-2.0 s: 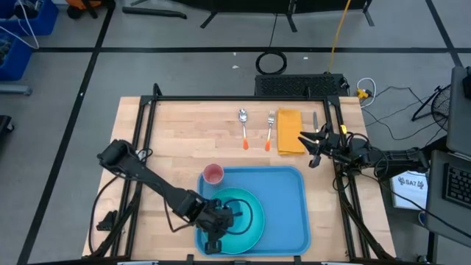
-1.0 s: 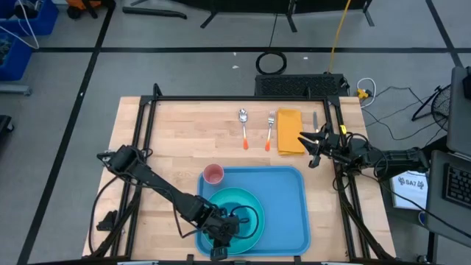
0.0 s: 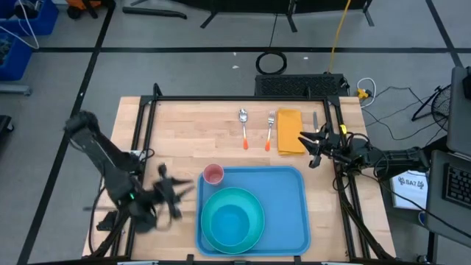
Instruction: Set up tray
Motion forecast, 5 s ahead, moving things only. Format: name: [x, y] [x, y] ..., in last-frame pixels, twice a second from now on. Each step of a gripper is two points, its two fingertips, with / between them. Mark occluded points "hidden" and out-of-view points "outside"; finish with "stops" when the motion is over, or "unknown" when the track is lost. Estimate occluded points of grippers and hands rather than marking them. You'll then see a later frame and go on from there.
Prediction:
robot's left gripper: [195, 181]/[197, 186] [190, 163]/[190, 167] [190, 157]/[189, 162] [191, 152]/[190, 156] [190, 144]/[190, 148] stops
robot's right gripper: [298, 137]/[300, 133] [299, 137]/[301, 133] [296, 145]/[297, 141] [307, 135]/[310, 134] [302, 142]/[305, 141] [302, 147]/[305, 145] [301, 147]/[306, 145] [296, 149]/[301, 147] stops

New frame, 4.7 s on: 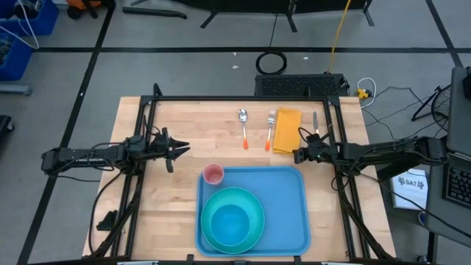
yellow folded napkin: [287, 131] [285, 133] [283, 139] [280, 155] [280, 173] [282, 183] [280, 197] [282, 206] [282, 208] stops
robot's right gripper: [293, 150]/[297, 148] [294, 145]/[294, 145] [286, 151]/[286, 151] [281, 166]/[281, 166] [286, 185]/[286, 185] [289, 195]/[289, 195] [290, 210]/[290, 210] [291, 223]/[291, 223] [291, 219]/[291, 219] [290, 224]/[290, 224] [289, 226]/[291, 222]

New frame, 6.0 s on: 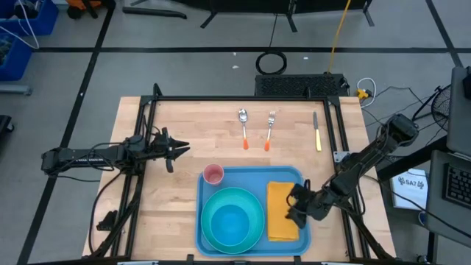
robot's right gripper: [285, 217]/[287, 212] [256, 164]/[259, 158] [266, 124]/[271, 121] [265, 123]/[268, 121] [243, 112]/[246, 110] [261, 118]/[264, 116] [267, 133]/[270, 130] [266, 131]/[270, 129] [266, 128]/[271, 127] [266, 129]/[271, 128] [260, 129]/[262, 129]

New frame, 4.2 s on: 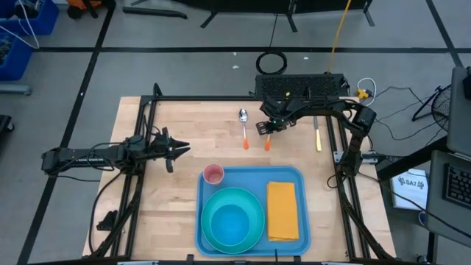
fork with orange handle: [269, 131] [269, 131] [266, 131] [263, 131] [263, 132] [269, 141] [284, 170] [293, 199] [284, 210] [278, 211] [272, 212]
robot's right gripper: [267, 130]/[272, 128] [266, 129]/[270, 129] [261, 129]/[262, 129] [263, 134]/[265, 134] [266, 134]/[266, 134] [265, 137]/[265, 137] [284, 170]/[284, 170] [293, 199]/[293, 199] [275, 204]/[275, 204] [272, 201]/[272, 201] [270, 212]/[270, 212]

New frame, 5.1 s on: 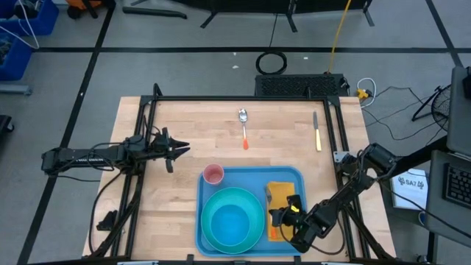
robot's right gripper: [269, 211]/[269, 211] [272, 210]/[272, 210] [274, 212]/[275, 212] [273, 211]/[278, 210] [275, 188]/[279, 186] [248, 141]/[252, 138] [250, 126]/[253, 124] [247, 123]/[249, 121] [243, 123]/[245, 122] [242, 133]/[246, 131] [241, 133]/[245, 131]

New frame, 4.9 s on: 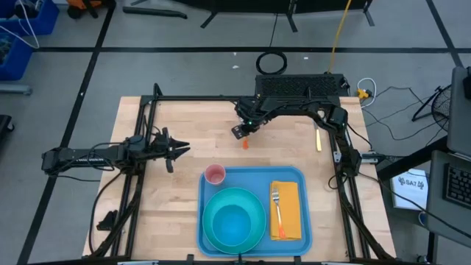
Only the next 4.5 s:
spoon with orange handle: [244, 129] [242, 129] [242, 129] [242, 129] [242, 129] [242, 129] [239, 130] [237, 131] [251, 126] [296, 158]
robot's right gripper: [242, 133]/[245, 131] [239, 128]/[243, 127] [240, 128]/[244, 126] [240, 127]/[243, 125] [241, 127]/[243, 126] [241, 131]/[245, 129] [241, 132]/[242, 131] [239, 132]/[239, 132] [251, 125]/[251, 125] [293, 152]/[293, 152]

